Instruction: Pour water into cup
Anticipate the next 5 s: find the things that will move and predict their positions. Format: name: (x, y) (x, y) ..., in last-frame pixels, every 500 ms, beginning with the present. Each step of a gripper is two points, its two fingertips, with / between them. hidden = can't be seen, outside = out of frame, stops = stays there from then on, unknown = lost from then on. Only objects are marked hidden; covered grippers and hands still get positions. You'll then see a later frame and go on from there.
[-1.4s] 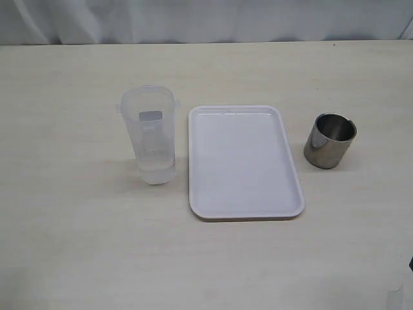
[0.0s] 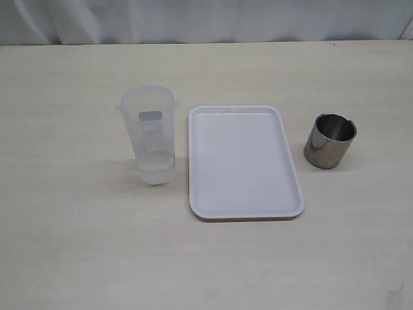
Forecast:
robot's left gripper: outside outside outside (1, 95)/(68, 144) (89, 110)/(126, 158) (128, 116)/(153, 159) (150, 110)/(171, 156) (161, 108)/(184, 153) (160, 106)/(184, 150) (159, 105)/(184, 147) (159, 106)/(185, 145)

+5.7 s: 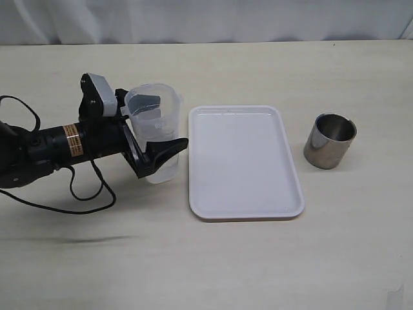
robot's left gripper: (164, 101)/(190, 141) (167, 105)/(186, 133) stops
robot's right gripper: outside outside outside (374, 111)/outside (324, 136)/(375, 129) (325, 137)/(383, 130) (312, 141)/(369, 131) (309, 148)/(364, 138) (298, 139)/(349, 129) (293, 137)/(343, 127) (293, 136)/(343, 126)

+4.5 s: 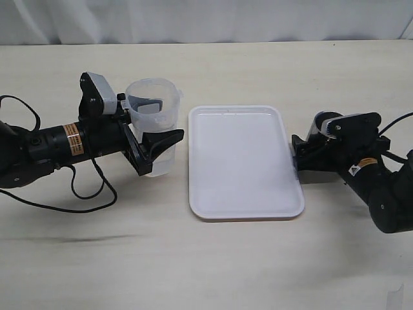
clear plastic pitcher: (155, 127) (155, 127) (155, 127) (155, 127) (155, 127) (155, 127) (155, 127) (155, 127) (155, 127) (155, 117) (155, 105)
stainless steel cup: (328, 139) (327, 138) (327, 137) (326, 137) (326, 135) (327, 132) (328, 131) (290, 129) (253, 128) (243, 131) (240, 134)
robot's right gripper: (293, 137)/(343, 127) (293, 136)/(343, 126) (291, 131)/(341, 126) (291, 131)/(341, 126) (291, 129)/(341, 124) (299, 128)/(334, 124) (312, 126)/(349, 124) (304, 115)/(341, 111) (226, 131)/(246, 108) (215, 162)/(222, 133) (215, 160)/(222, 131)

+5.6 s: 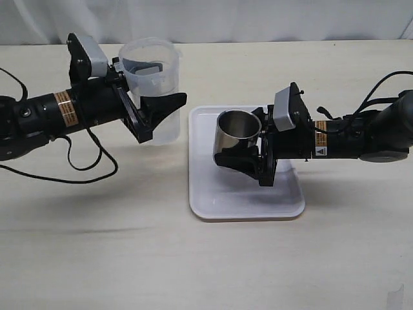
clear plastic pitcher: (155, 90) (164, 86) (173, 81) (181, 77) (182, 79) (184, 79) (188, 79) stops
stainless steel cup: (236, 139) (236, 137) (235, 135) (234, 134) (223, 137) (222, 137) (222, 138) (220, 139) (219, 142) (218, 144) (215, 145)
robot's left gripper: (169, 66)/(190, 94) (197, 70)/(216, 103) (193, 71)/(210, 106) (196, 58)/(211, 95) (196, 61)/(209, 99) (201, 64)/(209, 105) (210, 61)/(215, 104) (212, 60)/(214, 105) stops
robot's right gripper: (214, 157)/(221, 129) (213, 155)/(220, 124) (213, 153)/(219, 121) (213, 154)/(219, 122) (202, 159)/(206, 125) (200, 160)/(205, 126) (201, 161)/(206, 128) (198, 156)/(204, 124) (199, 165)/(202, 131) (199, 167)/(202, 132) (190, 170)/(192, 133)

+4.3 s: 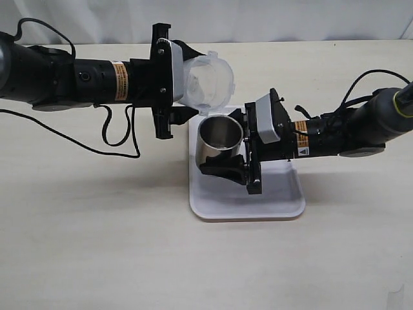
clear plastic pitcher: (190, 80) (190, 81) (190, 82) (190, 82) (189, 82) (189, 83) (190, 82) (191, 81) (192, 80) (195, 77) (196, 70)
stainless steel cup: (219, 144) (216, 145) (213, 146) (211, 145) (211, 145) (211, 145) (211, 145) (210, 146) (210, 147) (210, 143) (210, 142)
robot's left gripper: (213, 60)/(213, 105) (214, 60)/(212, 105) (213, 61)/(210, 105) (213, 62)/(209, 105) (215, 62)/(207, 104) (216, 63)/(206, 104) (218, 63)/(205, 102) (219, 64)/(204, 101) (220, 62)/(204, 97) (223, 59)/(208, 95) (223, 54)/(206, 88)
robot's right gripper: (199, 167)/(202, 132) (192, 172)/(194, 135) (191, 170)/(193, 134) (191, 166)/(194, 131) (191, 166)/(194, 131) (191, 166)/(194, 131) (191, 167)/(194, 132) (191, 168)/(195, 133) (192, 168)/(195, 133) (190, 162)/(195, 128) (190, 161)/(195, 128)

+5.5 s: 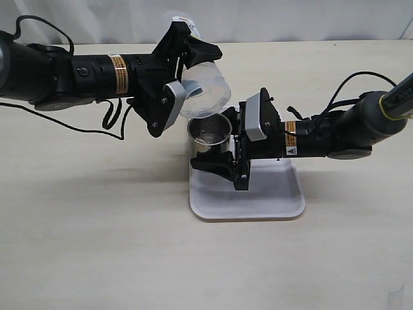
clear plastic pitcher: (196, 68) (197, 68) (197, 73) (206, 67) (199, 65) (134, 23) (107, 31) (80, 40) (59, 48) (63, 52) (64, 52)
robot's left gripper: (223, 52)/(206, 86) (225, 53)/(208, 87) (226, 61)/(208, 93) (231, 46)/(218, 83) (216, 36)/(222, 82) (127, 7)/(160, 30) (40, 6)/(77, 12) (48, 30)/(82, 34) (56, 44)/(89, 48) (59, 47)/(92, 51) (60, 48)/(93, 52)

